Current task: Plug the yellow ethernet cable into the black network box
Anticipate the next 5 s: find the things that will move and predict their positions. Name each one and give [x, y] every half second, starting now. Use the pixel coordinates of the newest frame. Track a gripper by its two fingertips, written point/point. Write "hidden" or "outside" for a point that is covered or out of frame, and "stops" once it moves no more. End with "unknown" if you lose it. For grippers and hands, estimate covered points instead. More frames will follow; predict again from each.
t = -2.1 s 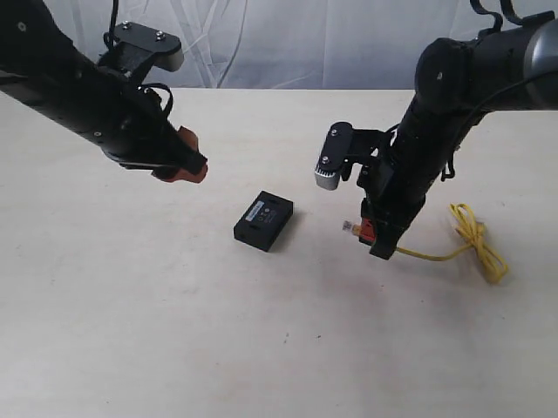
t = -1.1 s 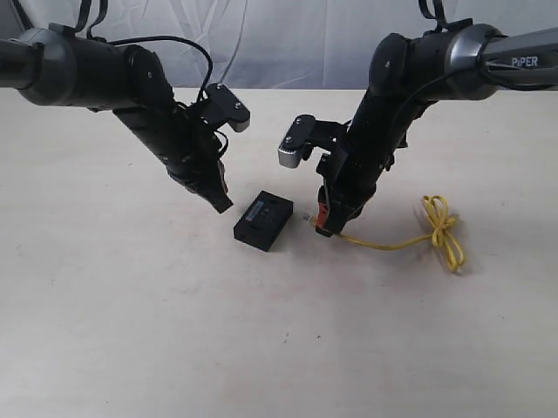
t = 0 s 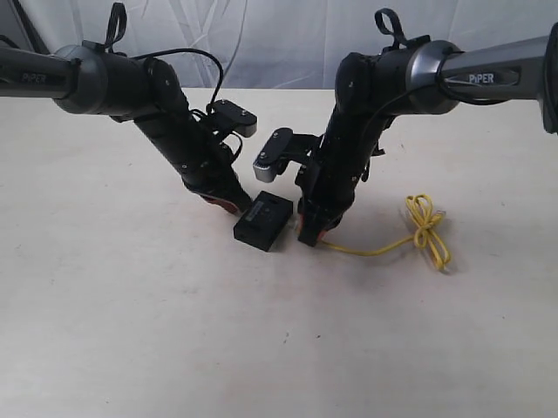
black network box: [263, 220] [263, 220] [262, 220] [262, 220] [262, 219] [262, 218] [267, 211] [269, 208] [270, 208] [273, 207] [275, 207]
robot's left gripper: [236, 207]/[237, 208] [241, 208]/[241, 208] [244, 208]/[245, 208] [244, 208]/[245, 208] [245, 208]/[245, 209] [247, 209]/[247, 209] [249, 209]/[249, 209] [253, 205]/[253, 205] [230, 201]/[230, 201] [197, 181]/[197, 181] [185, 142]/[186, 142]
robot's right gripper: [306, 243]/[308, 236] [299, 240]/[302, 234] [302, 237]/[305, 231] [303, 243]/[306, 237] [298, 242]/[302, 236] [295, 241]/[299, 235] [297, 233]/[301, 226] [296, 228]/[299, 222] [302, 225]/[305, 219] [308, 231]/[314, 213] [315, 191]/[331, 160]

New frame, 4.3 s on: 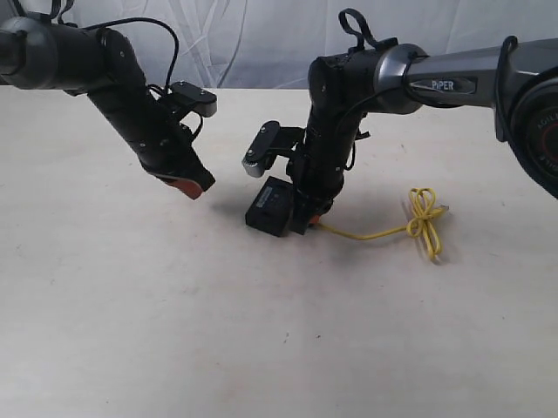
robot's left gripper: [199, 194]/[199, 194] [194, 157]/[195, 157] [154, 127]/[154, 127] [71, 145]/[71, 145] [19, 135]/[20, 135] outside outside outside outside outside outside
robot's right gripper: [307, 224]/[309, 218] [313, 225]/[324, 192] [368, 151]/[369, 150] [450, 64]/[450, 64] outside outside outside outside stops

